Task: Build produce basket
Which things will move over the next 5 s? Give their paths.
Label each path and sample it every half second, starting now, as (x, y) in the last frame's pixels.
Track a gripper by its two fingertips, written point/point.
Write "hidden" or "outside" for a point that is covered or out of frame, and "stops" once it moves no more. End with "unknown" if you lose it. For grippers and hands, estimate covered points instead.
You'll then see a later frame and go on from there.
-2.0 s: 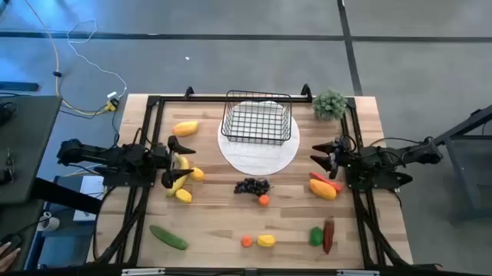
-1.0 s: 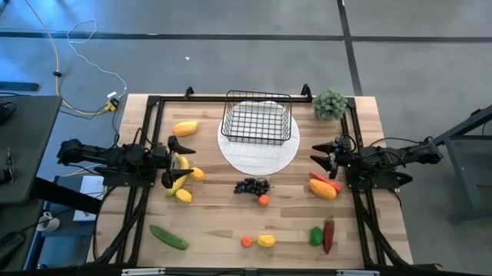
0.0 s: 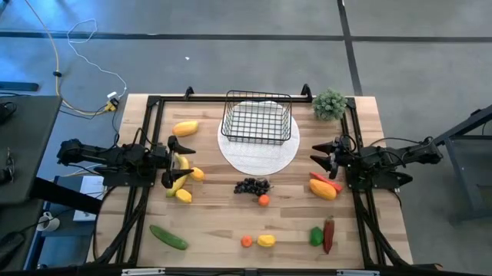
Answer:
orange mango: (323, 189) (323, 189) (323, 189) (323, 189) (323, 189) (323, 189) (323, 189) (323, 189) (323, 189) (323, 189) (313, 175)
robot's right gripper: (310, 156)/(312, 148) (310, 156)/(312, 148) (310, 156)/(312, 148) (310, 156)/(312, 148) (310, 156)/(312, 148) (311, 166)/(312, 156) (314, 175)/(318, 161) (317, 187)/(323, 172) (317, 196)/(322, 179) (317, 194)/(322, 180) (316, 192)/(320, 183)

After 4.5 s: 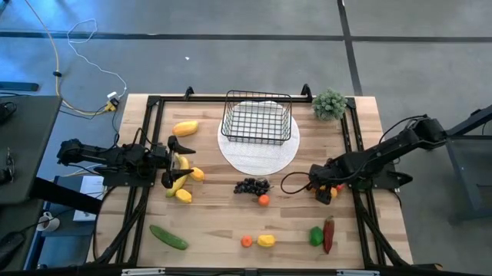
orange mango: (323, 189) (313, 175) (304, 161) (294, 147) (282, 115) (274, 100) (270, 109) (275, 110) (275, 126) stops
robot's left gripper: (196, 154)/(194, 170) (196, 154)/(194, 170) (196, 154)/(194, 170) (196, 154)/(194, 170) (196, 154)/(194, 170) (196, 154)/(194, 169) (195, 153)/(192, 166) (194, 149)/(191, 162) (193, 145)/(192, 157) (194, 156)/(187, 165) (189, 143)/(183, 153)
robot's right gripper: (317, 194)/(322, 180) (316, 192)/(320, 183) (302, 186)/(308, 178) (285, 151)/(293, 145) (276, 112)/(284, 108) (267, 101)/(275, 96) (265, 110)/(273, 104) (270, 110)/(281, 103) (271, 106)/(282, 100) (270, 103)/(281, 97) (266, 108)/(277, 101)

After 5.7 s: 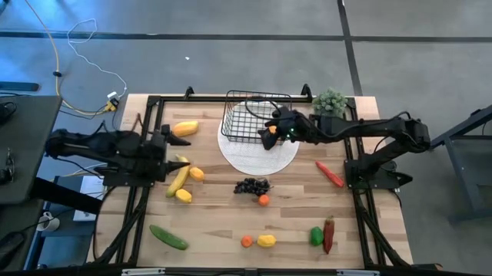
yellow lemon: (196, 174) (196, 174) (196, 174) (196, 175) (197, 176) (200, 175) (216, 165) (228, 138) (235, 108) (240, 107) (239, 116)
robot's left gripper: (193, 146)/(192, 164) (201, 157)/(200, 175) (201, 166)/(198, 182) (200, 166)/(197, 182) (198, 168)/(195, 182) (202, 170)/(200, 179) (216, 166)/(215, 174) (231, 130)/(232, 139) (234, 102)/(237, 110) (239, 105)/(243, 114) (235, 103)/(241, 113)
robot's right gripper: (257, 131)/(267, 123) (260, 143)/(269, 136) (261, 146)/(270, 138) (261, 146)/(270, 138) (261, 143)/(271, 136) (261, 143)/(271, 136) (262, 137)/(273, 132) (266, 121)/(278, 117) (274, 105)/(287, 102) (278, 101)/(291, 99) (280, 105)/(293, 102)

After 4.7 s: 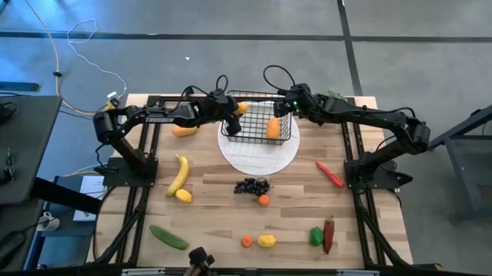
yellow lemon: (241, 108) (238, 122) stops
bright red chili pepper: (330, 174) (330, 174) (330, 174) (330, 174) (330, 174) (330, 174) (329, 175) (325, 172) (311, 149) (296, 126) (276, 121)
robot's left gripper: (237, 105)/(242, 114) (234, 102)/(240, 112) (235, 91)/(239, 103) (228, 110)/(231, 121) (223, 122)/(225, 133) (218, 127)/(220, 138) (217, 127)/(219, 138) (215, 128)/(216, 139) (215, 128)/(216, 139) (211, 128)/(212, 139) (208, 128)/(209, 139)
robot's right gripper: (279, 103)/(291, 100) (283, 109)/(295, 105) (293, 126)/(305, 122) (306, 156)/(318, 150) (321, 174)/(332, 167) (325, 177)/(335, 171) (326, 181)/(336, 175) (328, 180)/(330, 179) (319, 169)/(320, 168) (300, 134)/(301, 133) (268, 113)/(269, 112)

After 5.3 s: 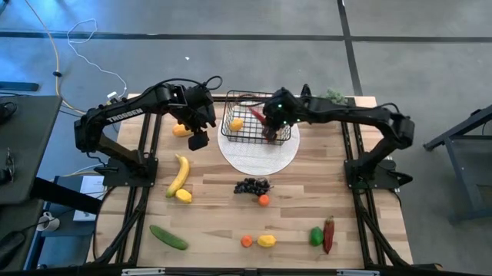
bright red chili pepper: (262, 120) (262, 129) (261, 134) (261, 140) stops
robot's left gripper: (207, 128)/(208, 140) (206, 129)/(208, 140) (206, 129)/(208, 140) (197, 133)/(200, 144) (191, 147)/(190, 160) (181, 167)/(176, 180) (180, 185)/(173, 197) (186, 188)/(180, 200) (186, 190)/(180, 202) (186, 192)/(182, 200) (194, 193)/(191, 199)
robot's right gripper: (262, 124)/(262, 123) (264, 134)/(265, 132) (263, 137)/(267, 131) (261, 127)/(266, 120) (260, 119)/(266, 113) (259, 121)/(265, 114) (257, 133)/(263, 126) (258, 140)/(264, 134) (259, 144)/(265, 136) (262, 144)/(267, 137) (268, 139)/(274, 132)

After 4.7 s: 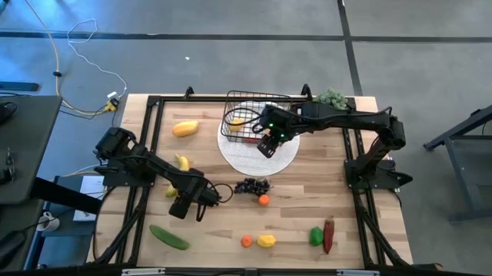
robot's left gripper: (187, 193)/(184, 199) (202, 187)/(200, 193) (226, 155)/(225, 161) (238, 119)/(239, 125) (239, 104)/(241, 110) (238, 104)/(241, 111) (237, 102)/(241, 112) (228, 103)/(232, 113) (209, 108)/(214, 120) (192, 126)/(198, 138) (190, 140)/(195, 152)
robot's right gripper: (263, 143)/(269, 135) (270, 134)/(277, 128) (274, 122)/(281, 116) (279, 109)/(286, 104) (281, 104)/(289, 99) (280, 104)/(288, 98) (280, 104)/(288, 99) (277, 114)/(284, 109) (272, 132)/(278, 125) (269, 160)/(274, 151) (266, 187)/(273, 179)

